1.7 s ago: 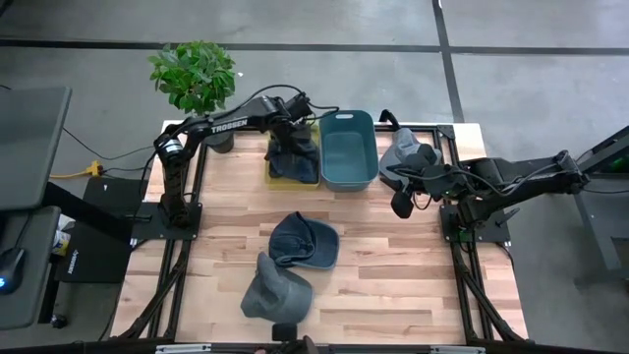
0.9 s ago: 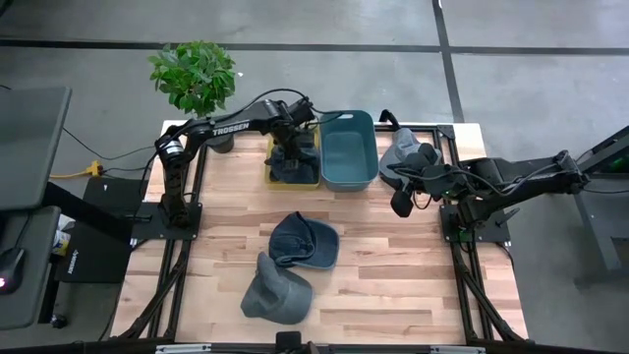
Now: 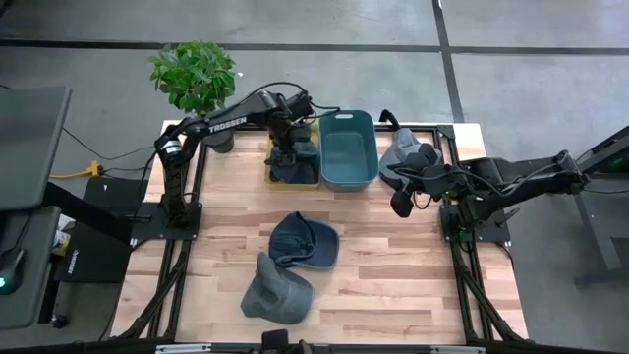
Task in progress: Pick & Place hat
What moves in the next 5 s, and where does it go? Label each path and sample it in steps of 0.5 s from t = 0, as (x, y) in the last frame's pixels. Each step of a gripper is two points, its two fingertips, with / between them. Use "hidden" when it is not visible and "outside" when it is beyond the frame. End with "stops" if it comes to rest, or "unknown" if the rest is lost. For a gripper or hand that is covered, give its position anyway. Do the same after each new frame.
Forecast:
robot's left gripper: (290, 147)/(291, 159) (288, 144)/(289, 149) (279, 154)/(279, 154) (277, 159)/(277, 159) (266, 156)/(266, 156) (267, 162)/(267, 162) (270, 163)/(270, 163) (278, 150)/(278, 150) (279, 137)/(279, 137) (300, 147)/(300, 147) (291, 158)/(291, 158)

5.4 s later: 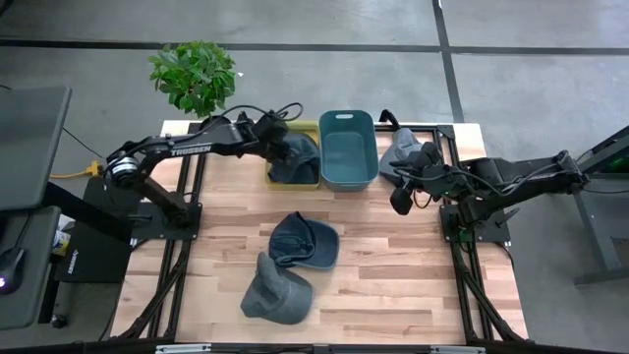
dark blue denim cap: (304, 242) (304, 242) (304, 242) (304, 242) (304, 242) (304, 242) (304, 242) (304, 242) (305, 243) (309, 242) (317, 237)
robot's left gripper: (291, 151)/(291, 151) (282, 169)/(282, 169) (276, 202)/(276, 202) (274, 224)/(274, 224) (273, 234)/(277, 236) (264, 233)/(274, 236) (266, 235)/(276, 239) (274, 239)/(283, 242) (279, 239)/(281, 240) (286, 239)/(286, 239) (303, 231)/(303, 231)

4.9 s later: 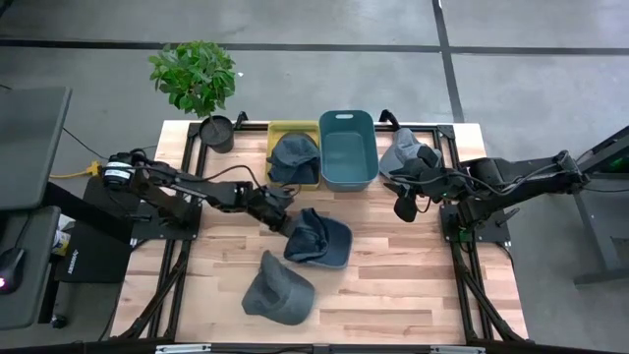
dark blue denim cap: (318, 239) (310, 227) (297, 213) (284, 200) (287, 173) (297, 161) (295, 142) (290, 123) (286, 110) (289, 119) (291, 126)
robot's left gripper: (300, 234)/(300, 234) (298, 223)/(298, 223) (294, 211)/(294, 211) (278, 192)/(278, 192) (280, 166)/(280, 166) (286, 138)/(286, 138) (287, 116)/(287, 116) (285, 92)/(285, 92) (284, 89)/(284, 89) (290, 100)/(290, 100) (296, 111)/(296, 111)

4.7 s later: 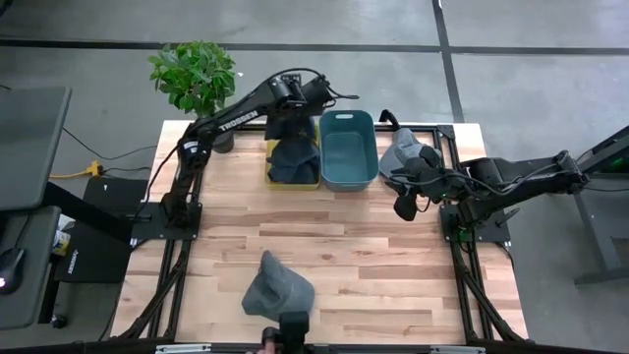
dark blue denim cap: (290, 123) (291, 128) (292, 137) (294, 150) stops
robot's left gripper: (293, 105)/(293, 105) (296, 112)/(296, 112) (298, 122)/(298, 122) (299, 146)/(299, 146) (302, 156)/(302, 156) (296, 167)/(296, 167) (297, 170)/(297, 170) (298, 163)/(300, 170) (295, 154)/(298, 167) (307, 140)/(310, 146) (310, 147)/(310, 148)
robot's right gripper: (386, 183)/(391, 174) (386, 183)/(391, 174) (386, 183)/(391, 174) (386, 183)/(392, 173) (387, 183)/(392, 174) (387, 184)/(392, 174) (387, 184)/(392, 174) (387, 184)/(392, 174) (387, 184)/(392, 174) (390, 183)/(395, 173) (400, 179)/(406, 170)

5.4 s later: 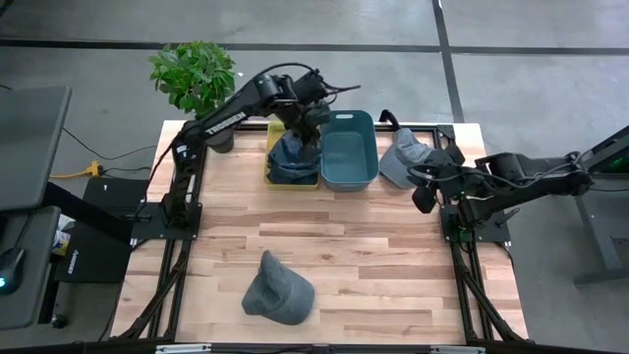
robot's left gripper: (319, 144)/(320, 144) (334, 162)/(334, 162) (344, 185)/(344, 185) (335, 185)/(335, 185) (312, 180)/(312, 180) (293, 168)/(293, 168) (285, 170)/(285, 170) (281, 176)/(281, 176) (279, 179)/(279, 179) stops
robot's right gripper: (408, 178)/(414, 169) (412, 178)/(418, 170) (410, 191)/(414, 184) (413, 178)/(420, 172) (410, 155)/(418, 152) (407, 137)/(415, 134) (421, 125)/(431, 123) (417, 137)/(427, 138) (406, 144)/(420, 148) (402, 148)/(416, 157) (408, 143)/(421, 152)

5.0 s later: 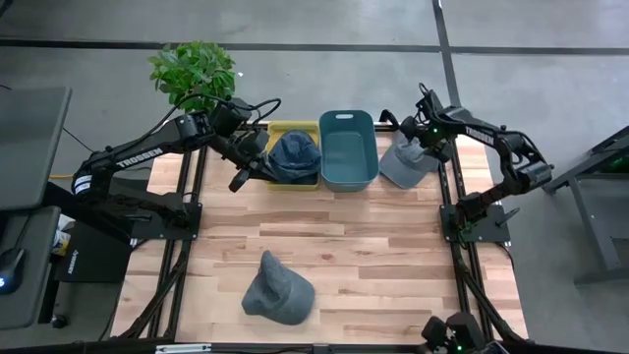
light blue cap: (408, 159) (408, 159) (408, 159) (408, 160) (408, 159) (407, 152) (404, 141) (401, 130) (373, 114) (345, 130) (343, 137)
robot's left gripper: (278, 180)/(278, 180) (277, 182)/(277, 182) (277, 182)/(277, 182) (277, 182)/(277, 182) (277, 182)/(277, 182) (277, 182)/(277, 182) (271, 175)/(271, 175) (261, 157)/(261, 157) stops
robot's right gripper: (408, 143)/(421, 152) (407, 146)/(419, 155) (409, 147)/(416, 153) (412, 151)/(413, 151) (409, 152)/(409, 152) (416, 146)/(416, 146) (422, 138)/(422, 138) (408, 119)/(408, 119) (379, 98)/(379, 99) (346, 117)/(346, 117) (346, 127)/(346, 127)

